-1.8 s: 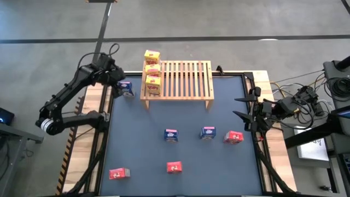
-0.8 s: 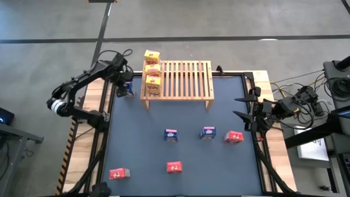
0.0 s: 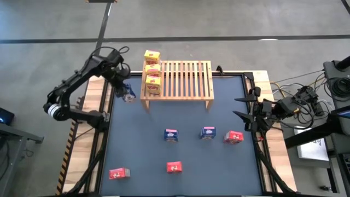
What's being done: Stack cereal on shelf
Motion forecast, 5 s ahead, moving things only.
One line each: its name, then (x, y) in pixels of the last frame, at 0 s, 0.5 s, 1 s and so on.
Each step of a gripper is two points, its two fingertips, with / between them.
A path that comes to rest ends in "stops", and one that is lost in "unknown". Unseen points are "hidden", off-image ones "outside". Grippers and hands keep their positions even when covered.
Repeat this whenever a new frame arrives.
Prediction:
blue cereal box: (127, 92) (134, 107) (153, 127) (161, 127) (170, 126) (169, 126) (169, 125) (167, 123) (173, 98) (176, 74) (173, 61)
robot's left gripper: (125, 89)/(126, 92) (128, 103)/(129, 107) (146, 123)/(145, 127) (157, 123)/(157, 127) (163, 123)/(163, 127) (164, 122)/(164, 127) (164, 122)/(164, 127) (160, 117)/(160, 125) (150, 108)/(149, 119) (143, 106)/(142, 118) (145, 109)/(145, 121)
robot's right gripper: (227, 115)/(228, 104) (228, 114)/(229, 103) (210, 125)/(211, 114) (191, 128)/(193, 118) (178, 131)/(180, 121) (171, 131)/(173, 121) (172, 130)/(173, 123) (173, 126)/(173, 121) (180, 104)/(180, 99) (186, 72)/(186, 67) (177, 66)/(177, 63)

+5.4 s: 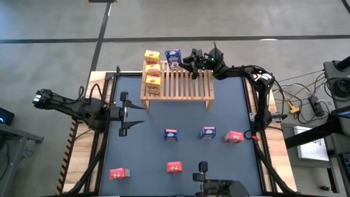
robot's left gripper: (145, 110)/(145, 121) (147, 111)/(146, 122) (147, 111)/(147, 122) (147, 111)/(146, 122) (147, 111)/(147, 122) (155, 113)/(155, 123) (166, 121)/(166, 130) (170, 125)/(171, 133) (169, 126)/(170, 136) (165, 128)/(166, 138) (168, 130)/(169, 140)
robot's right gripper: (179, 64)/(179, 61) (180, 65)/(180, 62) (180, 67)/(180, 61) (183, 66)/(184, 59) (195, 75)/(194, 67) (205, 97)/(204, 88) (208, 107)/(206, 99) stops

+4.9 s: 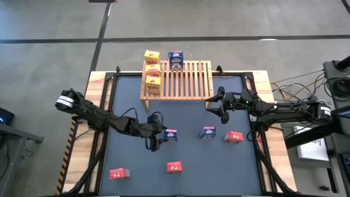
blue cereal box: (171, 136) (173, 135) (174, 134) (175, 131) (177, 125) (176, 120) (176, 119) (177, 119) stops
robot's left gripper: (167, 129)/(168, 140) (170, 131)/(171, 139) (172, 131)/(172, 138) (176, 127)/(177, 134) (175, 119)/(177, 126) (174, 116)/(176, 123) (174, 114)/(176, 121) (174, 114)/(176, 121) (176, 114)/(178, 121) stops
robot's right gripper: (206, 108)/(205, 100) (206, 108)/(205, 100) (206, 108)/(205, 100) (206, 111)/(204, 103) (197, 115)/(196, 104) (184, 121)/(182, 108) (183, 126)/(181, 113) stops

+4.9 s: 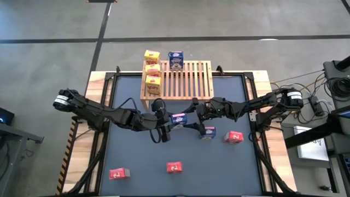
blue cereal box: (179, 120) (179, 120) (179, 120) (179, 120) (180, 121) (180, 115) (182, 97) (181, 82) (177, 78) stops
robot's left gripper: (177, 116)/(179, 123) (177, 116)/(179, 123) (177, 116)/(179, 123) (177, 116)/(179, 123) (179, 117)/(180, 126) (169, 109)/(173, 121) (162, 108)/(165, 120) (155, 108)/(156, 119) stops
robot's right gripper: (183, 126)/(180, 114) (183, 126)/(180, 114) (183, 127)/(180, 115) (182, 124)/(181, 117) (182, 124)/(181, 117) (182, 122)/(181, 115) (186, 101)/(186, 94) (184, 85)/(184, 79) (181, 82)/(181, 76) (181, 78)/(181, 72) (181, 79)/(181, 73)

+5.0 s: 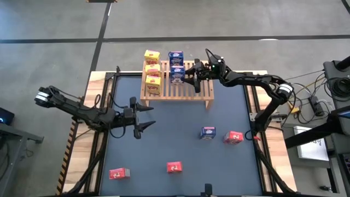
blue cereal box: (208, 133) (208, 133) (208, 133) (208, 133) (208, 133) (208, 133) (208, 133) (208, 133) (209, 133) (206, 127) (198, 112)
robot's right gripper: (181, 79)/(181, 73) (181, 79)/(181, 73) (182, 80)/(183, 72) (193, 91)/(193, 81) (206, 112)/(204, 102) (214, 128)/(210, 117) (213, 136)/(209, 126) (210, 139)/(209, 128) (209, 137)/(208, 129) (209, 135)/(208, 128) (202, 124)/(202, 117)

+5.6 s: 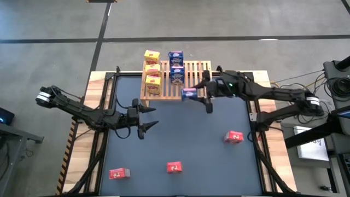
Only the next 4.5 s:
blue cereal box: (189, 95) (179, 88) stops
robot's right gripper: (189, 98)/(189, 90) (179, 89)/(179, 82) (178, 88)/(178, 80) (177, 87)/(177, 80) (177, 88)/(176, 81) (177, 89)/(177, 80) (182, 89)/(182, 79) (188, 87)/(189, 76) (193, 99)/(193, 89) (184, 104)/(184, 95)

